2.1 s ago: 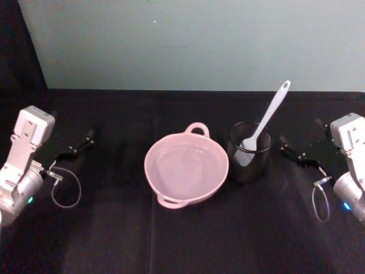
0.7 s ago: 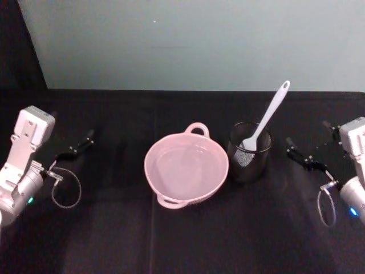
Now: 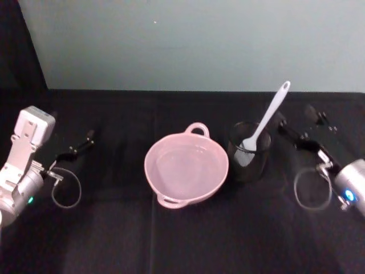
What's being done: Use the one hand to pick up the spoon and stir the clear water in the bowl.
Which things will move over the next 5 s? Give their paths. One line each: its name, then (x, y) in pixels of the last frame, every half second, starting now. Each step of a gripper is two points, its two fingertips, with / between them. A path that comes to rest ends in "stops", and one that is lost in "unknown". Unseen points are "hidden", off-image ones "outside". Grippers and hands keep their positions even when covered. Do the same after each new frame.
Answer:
white silicone spatula: (262, 125) (262, 125) (262, 125) (261, 120) (261, 114) (259, 104) (257, 90) (257, 90) (257, 90) (254, 90) (234, 92)
robot's right gripper: (276, 116)/(306, 109) (271, 94)/(294, 94) (273, 89)/(287, 91) (276, 88)/(279, 89) (273, 85)/(277, 84) (258, 64)/(261, 62) (257, 47)/(260, 45) (257, 48)/(260, 45) (257, 48)/(261, 46) (257, 48)/(261, 46) (230, 46)/(233, 43)

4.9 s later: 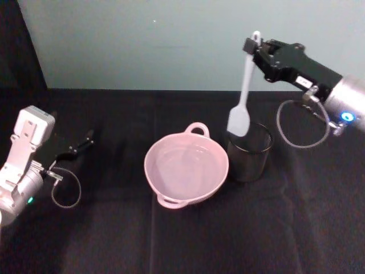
white silicone spatula: (245, 88) (190, 106) (183, 130) (174, 137) (177, 128) (189, 128) (186, 140) (169, 137) (169, 129) (177, 133) (185, 138)
robot's right gripper: (245, 45)/(248, 43) (183, 70)/(186, 67) (176, 97)/(179, 94) (167, 106)/(170, 103) (163, 91)/(166, 88) (188, 92)/(191, 90) (178, 112)/(181, 109) (152, 105)/(155, 102) (170, 85)/(173, 83) (199, 89)/(202, 87) (192, 103)/(195, 101)

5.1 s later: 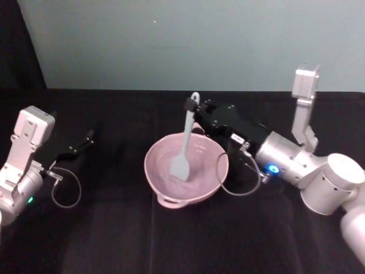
white silicone spatula: (186, 139) (175, 124) (201, 120) (200, 132) (180, 131) (178, 130) (191, 134) (194, 139) (178, 132) (189, 124) (201, 130)
robot's right gripper: (187, 103)/(190, 101) (173, 88)/(176, 86) (202, 84)/(205, 82) (207, 95)/(210, 93) (177, 99)/(179, 97) (177, 84)/(180, 82) (208, 88)/(211, 86) (194, 104)/(196, 101) (166, 96)/(169, 94) (190, 83)/(193, 82) (207, 95)/(210, 93)

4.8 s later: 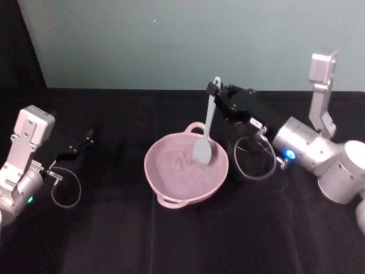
white silicone spatula: (208, 124) (190, 139) (171, 132) (184, 122) (200, 134) (182, 139) (174, 128) (182, 128) (193, 131) (194, 122) (217, 92)
robot's right gripper: (209, 88)/(212, 86) (191, 104)/(194, 102) (163, 94)/(166, 92) (186, 82)/(189, 80) (206, 96)/(209, 94) (179, 105)/(182, 103) (166, 92)/(169, 90) (196, 85)/(198, 83) (206, 96)/(209, 94) (193, 83)/(196, 81) (197, 44)/(201, 40)

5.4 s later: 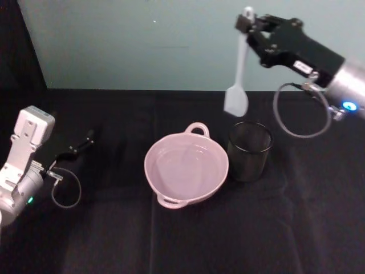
white silicone spatula: (240, 66) (260, 89) (264, 109) (263, 121) (263, 126) (263, 129) (263, 132) stops
robot's right gripper: (243, 22)/(247, 19) (267, 46)/(270, 44) (273, 71)/(276, 70) (278, 85)/(281, 85) (277, 91)/(279, 92) (280, 99)/(287, 101) (276, 116)/(290, 119) (284, 137)/(316, 126) (298, 146)/(332, 129) (287, 136)/(319, 120) (283, 134)/(315, 117)

